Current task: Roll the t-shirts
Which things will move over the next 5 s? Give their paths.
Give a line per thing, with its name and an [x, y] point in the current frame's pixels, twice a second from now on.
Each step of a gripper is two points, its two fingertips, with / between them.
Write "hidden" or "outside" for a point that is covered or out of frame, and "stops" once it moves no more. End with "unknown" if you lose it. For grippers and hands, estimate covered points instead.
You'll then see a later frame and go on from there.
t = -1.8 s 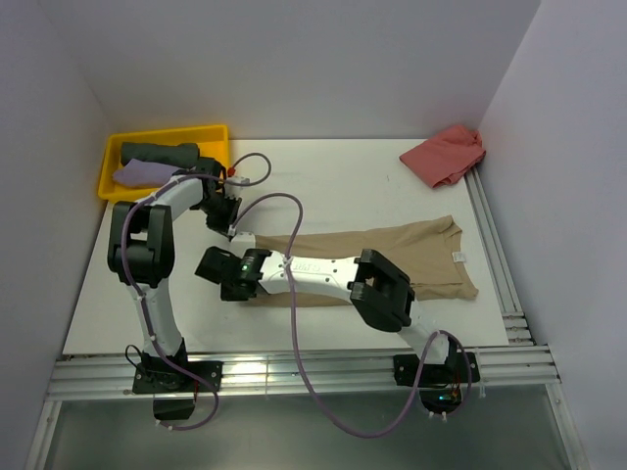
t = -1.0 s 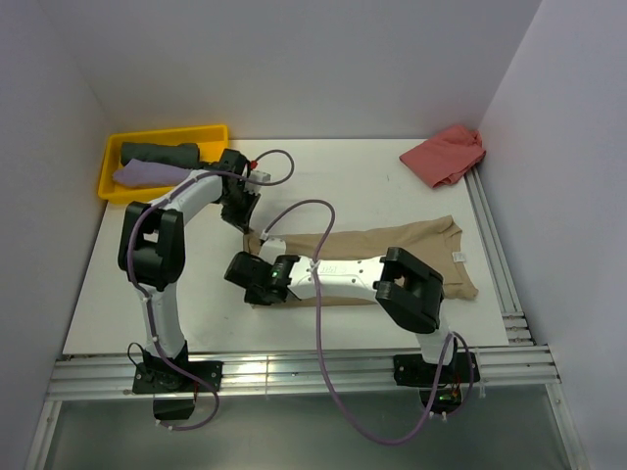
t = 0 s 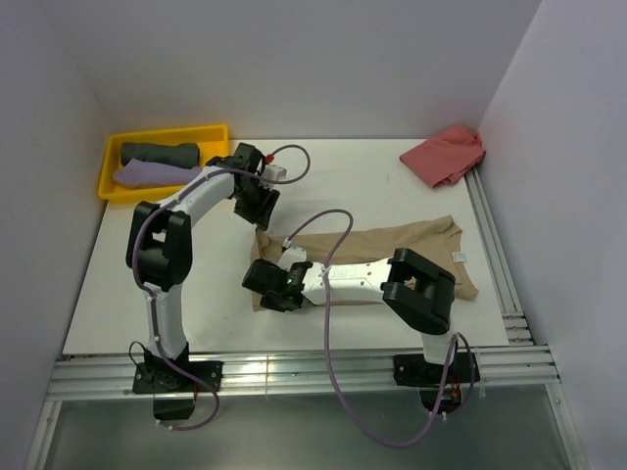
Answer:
robot's left gripper: [256, 223]/[267, 229] [254, 216]/[266, 221] [239, 219]/[241, 220] [252, 244]/[253, 244] [262, 248]/[263, 249] [270, 250]/[271, 250] [271, 246]/[273, 246] [271, 246]/[272, 247] [270, 245]/[273, 247] [265, 225]/[275, 230] [257, 229]/[267, 233]
robot's right gripper: [270, 302]/[270, 302] [276, 301]/[276, 301] [277, 300]/[277, 300] [279, 300]/[279, 300] [277, 299]/[277, 299] [264, 283]/[274, 286] [267, 256]/[281, 258] [258, 259]/[274, 260] [267, 265]/[269, 265] [273, 271]/[273, 271] [278, 274]/[278, 274]

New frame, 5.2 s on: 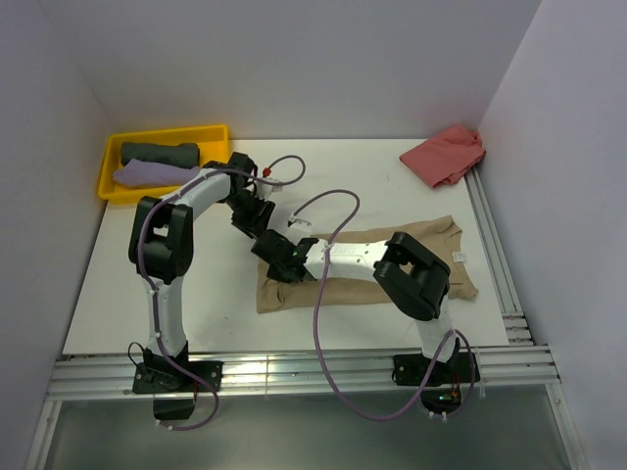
robot's left gripper: [255, 238]/[264, 242] [256, 238]/[266, 243] [258, 238]/[267, 243] [263, 244]/[267, 246] [264, 244]/[264, 244] [263, 243]/[263, 243] [263, 243]/[263, 243] [263, 240]/[263, 240] [263, 240]/[263, 240] [258, 222]/[270, 228] [244, 216]/[257, 220]
robot's right gripper: [278, 274]/[278, 274] [278, 273]/[278, 273] [278, 273]/[278, 273] [278, 273]/[278, 273] [278, 272]/[278, 272] [270, 265]/[281, 268] [254, 271]/[268, 273] [253, 280]/[269, 280] [263, 287]/[267, 287] [264, 287]/[264, 287] [261, 286]/[261, 286]

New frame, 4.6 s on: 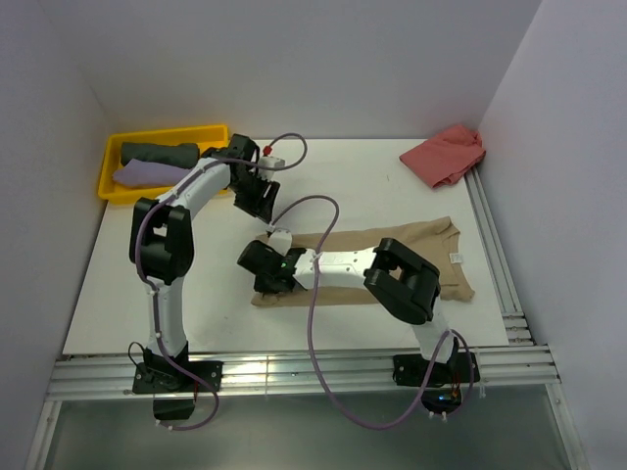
robot's left gripper: [257, 216]/[270, 222] [240, 221]/[253, 224] [245, 252]/[258, 256] [256, 255]/[264, 257] [262, 250]/[262, 250] [261, 251]/[261, 251] [262, 251]/[262, 251] [262, 251]/[262, 251] [262, 251]/[262, 251] [245, 216]/[256, 218] [229, 238]/[239, 239]
robot's right gripper: [262, 286]/[262, 286] [261, 285]/[261, 285] [260, 284]/[260, 284] [260, 284]/[261, 284] [261, 281]/[264, 282] [249, 269]/[262, 272] [255, 267]/[270, 269] [251, 266]/[265, 267] [259, 269]/[259, 269] [256, 272]/[256, 272] [252, 270]/[252, 270]

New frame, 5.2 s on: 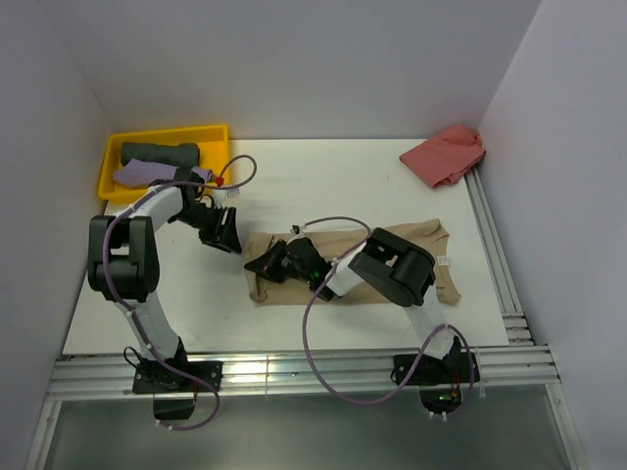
robot's left gripper: [232, 250]/[241, 251] [245, 249]/[254, 250] [250, 243]/[252, 243] [253, 242]/[253, 242] [253, 240]/[253, 240] [254, 240]/[254, 240] [255, 240]/[255, 240] [253, 230]/[264, 235] [246, 221]/[259, 224] [241, 243]/[251, 243] [251, 247]/[261, 247]
robot's right gripper: [246, 267]/[246, 267] [248, 269]/[248, 269] [249, 270]/[249, 270] [252, 271]/[252, 271] [249, 274]/[258, 278] [250, 280]/[260, 283] [258, 284]/[258, 284] [271, 292]/[271, 292] stops

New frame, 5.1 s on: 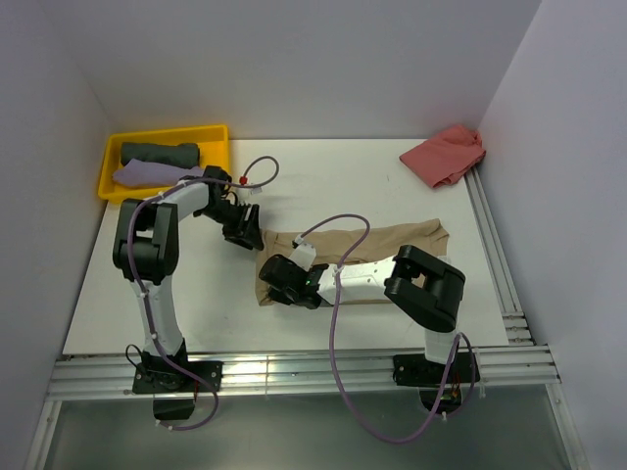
tan t-shirt: [353, 264] [353, 264] [353, 264] [354, 264] [356, 264] [356, 264] [356, 264] [356, 265] [351, 267] [338, 268] [338, 268]
robot's left gripper: [253, 247]/[263, 247] [262, 246]/[268, 246] [264, 247]/[264, 247] [264, 247]/[264, 248] [264, 247]/[265, 247] [265, 247]/[265, 248] [265, 247]/[265, 247] [264, 247]/[266, 248] [245, 210]/[258, 212] [231, 237]/[243, 238] [238, 248]/[248, 248]
robot's right gripper: [272, 293]/[272, 293] [271, 292]/[271, 292] [265, 294]/[274, 296] [258, 278]/[271, 281] [247, 262]/[259, 263] [252, 262]/[264, 262] [254, 270]/[265, 270] [264, 278]/[264, 278] [260, 283]/[260, 283] [245, 278]/[245, 278] [247, 280]/[247, 280]

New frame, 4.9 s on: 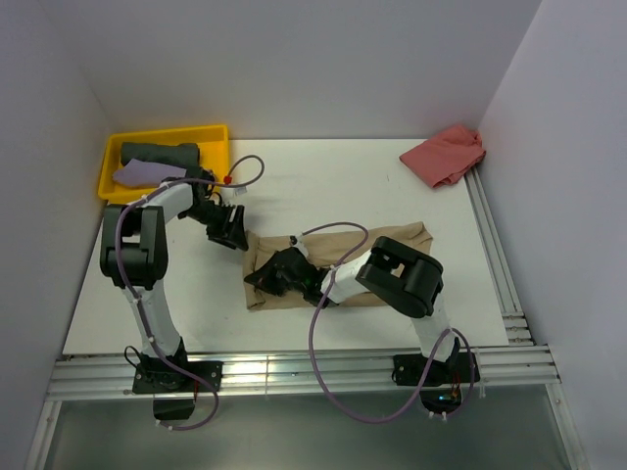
robot's left gripper: [237, 247]/[248, 248] [249, 251]/[250, 251] [249, 251]/[250, 251] [250, 250]/[251, 251] [250, 247]/[259, 249] [243, 240]/[253, 241] [246, 262]/[253, 262] [253, 263]/[255, 263] [250, 260]/[252, 260] stops
robot's right gripper: [247, 280]/[247, 280] [245, 276]/[253, 281] [248, 288]/[261, 293] [249, 301]/[256, 303] [253, 305]/[253, 305] [250, 305]/[250, 305] [249, 305]/[249, 305] [245, 300]/[255, 308] [256, 300]/[272, 305] [242, 271]/[257, 272] [241, 268]/[255, 268]

